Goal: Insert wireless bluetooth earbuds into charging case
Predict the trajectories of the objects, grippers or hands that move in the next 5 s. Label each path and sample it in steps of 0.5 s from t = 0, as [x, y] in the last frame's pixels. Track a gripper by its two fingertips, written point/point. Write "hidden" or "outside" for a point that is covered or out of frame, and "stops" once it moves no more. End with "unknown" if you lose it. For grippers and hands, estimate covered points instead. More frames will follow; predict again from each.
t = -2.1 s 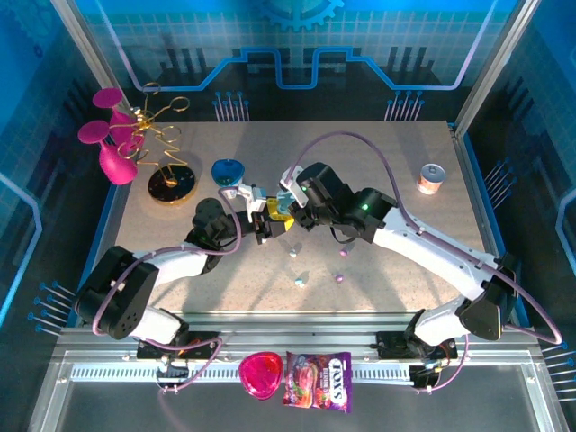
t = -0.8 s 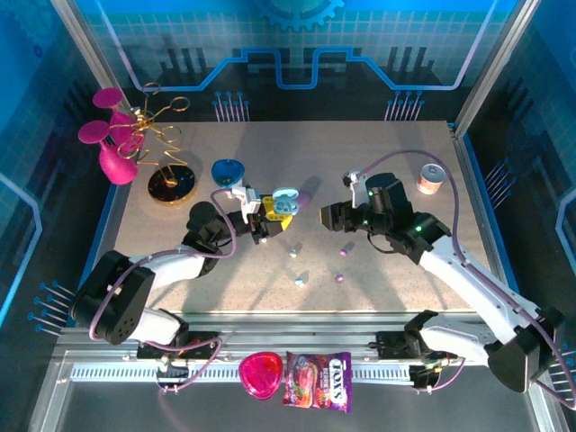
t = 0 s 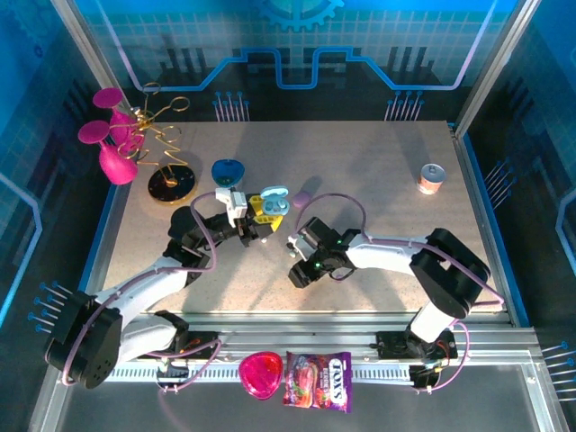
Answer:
light blue charging case: [275, 202] [275, 202] [275, 202] [275, 202] [275, 202] [275, 202] [275, 199] [275, 192] [275, 187] stops
light blue earbud: [281, 207] [281, 207] [281, 207] [281, 207] [282, 207] [282, 207] [282, 204] [282, 196] [282, 191] hidden hidden
left gripper: [284, 215]/[275, 199] [284, 215]/[275, 200] [284, 215]/[275, 200] [284, 215]/[275, 200] [284, 215]/[275, 200] [284, 216]/[275, 200] [284, 213]/[275, 197] [285, 205]/[275, 190] [285, 199]/[275, 185] stops
right gripper: [296, 278]/[308, 274] [292, 280]/[305, 275] [294, 283]/[305, 278] [296, 287]/[305, 280] [297, 286]/[302, 280] [297, 285]/[302, 280] [300, 272]/[305, 266] [294, 238]/[299, 233] [277, 204]/[282, 199] [270, 197]/[276, 192] [269, 196]/[275, 191]

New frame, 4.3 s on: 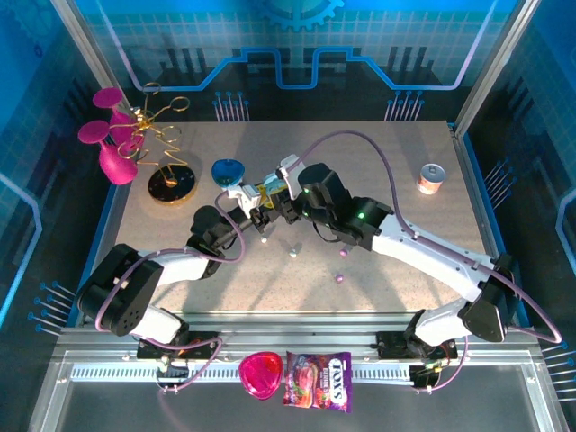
light blue charging case: [275, 186] [275, 187] [275, 187] [275, 187] [275, 187] [276, 189] [281, 199] [284, 206] [284, 207] [283, 205] [281, 203]
left gripper: [285, 198]/[275, 185] [285, 198]/[275, 185] [284, 199]/[274, 185] [284, 199]/[274, 185] [284, 199]/[274, 185] [285, 201]/[275, 187] [289, 211]/[280, 195] [292, 217]/[283, 200] [292, 216]/[283, 199] [291, 214]/[282, 196] [290, 212]/[280, 194]
right gripper: [271, 197]/[276, 193] [270, 196]/[275, 191] [269, 195]/[274, 190] [268, 194]/[274, 190] [265, 195]/[276, 189] [266, 200]/[285, 185] [275, 195]/[300, 178] [282, 197]/[309, 181] [288, 202]/[313, 188] [285, 205]/[304, 196] [280, 207]/[291, 202]

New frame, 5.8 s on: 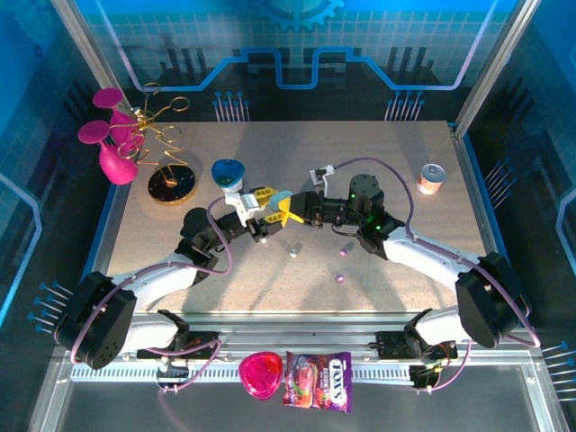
light blue charging case: [281, 201] [310, 189] [333, 189] [339, 188] stops
purple charging case: hidden [301, 199] [301, 199] [301, 199] [301, 199] hidden hidden hidden [303, 197] [311, 202] [323, 220]
left gripper: [291, 213]/[278, 191] [292, 224]/[275, 188] [290, 232]/[272, 202] [294, 226]/[275, 199] [304, 211]/[284, 190] [307, 205]/[290, 188] [306, 206]/[292, 191] [305, 205]/[294, 192] [305, 203]/[296, 193] [313, 209]/[304, 197] [322, 230]/[319, 213]
right gripper: [279, 205]/[286, 202] [306, 192]/[313, 189] [329, 190]/[335, 188] [337, 188]/[344, 188] [348, 185]/[357, 189] [356, 191]/[365, 193] [359, 200]/[368, 201] [359, 205]/[367, 205] [357, 212]/[365, 212] [342, 214]/[353, 220] [329, 214]/[338, 223]

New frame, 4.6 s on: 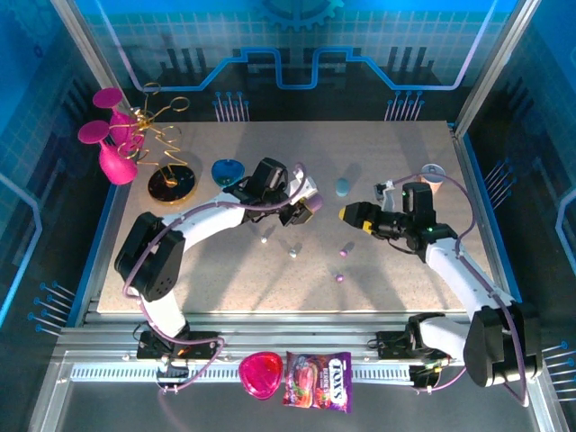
purple charging case: [312, 203] [324, 220] [328, 220] [332, 211] [331, 199] [320, 198] [318, 198] [313, 198] [308, 198] [305, 198] [303, 200]
left gripper: [314, 211]/[305, 198] [323, 231]/[319, 214] [327, 234]/[322, 213] [329, 229]/[321, 199] [326, 214]/[317, 185] [327, 213]/[319, 188] [325, 208]/[318, 191] [319, 208]/[313, 191] [314, 208]/[308, 192] [311, 209]/[305, 193] [310, 211]/[303, 195]
right gripper: [339, 214]/[350, 221] [329, 215]/[337, 224] [331, 215]/[335, 223] [337, 207]/[341, 215] [337, 197]/[340, 208] [326, 194]/[329, 207] [326, 195]/[330, 205] [328, 196]/[339, 195] [323, 202]/[342, 189] [313, 210]/[339, 187] [313, 199]/[340, 180]

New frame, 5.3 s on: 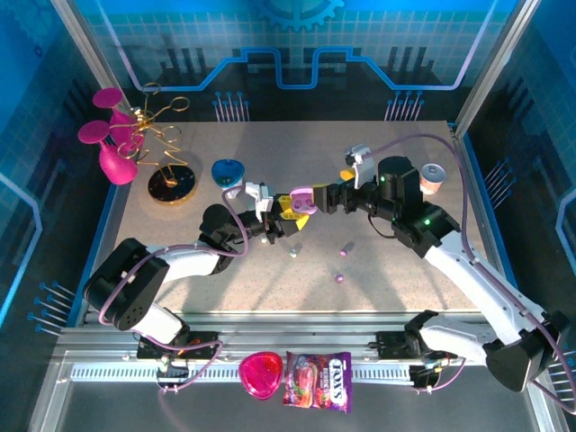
purple charging case: [303, 201] [301, 200] [297, 200] [294, 201] [294, 202] stops
left gripper: [310, 214]/[303, 198] [308, 214]/[301, 198] [304, 215]/[297, 199] [301, 215]/[294, 199] [301, 216]/[294, 200] stops
right gripper: [312, 191]/[340, 174] [329, 193]/[358, 180] [334, 229]/[351, 219] [336, 251]/[347, 243] [333, 250]/[347, 245] [333, 252]/[347, 247] [337, 254]/[349, 248] [339, 255]/[348, 249] [340, 255]/[347, 249] [340, 248]/[347, 243] [337, 240]/[343, 235]

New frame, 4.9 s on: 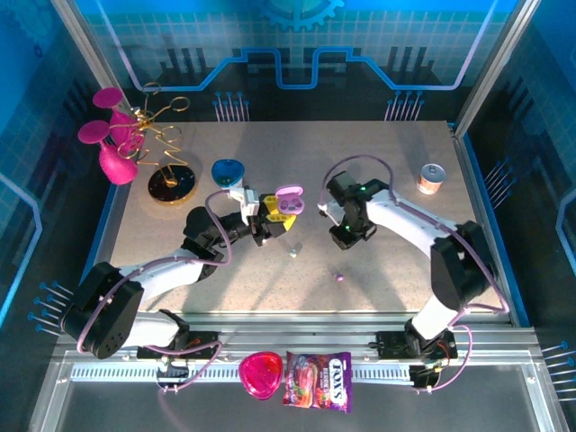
right gripper: [340, 242]/[347, 238] [326, 230]/[331, 225] [311, 219]/[315, 213] [302, 211]/[305, 206] [300, 210]/[304, 205] [302, 211]/[312, 200] [326, 223]/[341, 210] [337, 263]/[348, 253] [334, 276]/[344, 266] stops

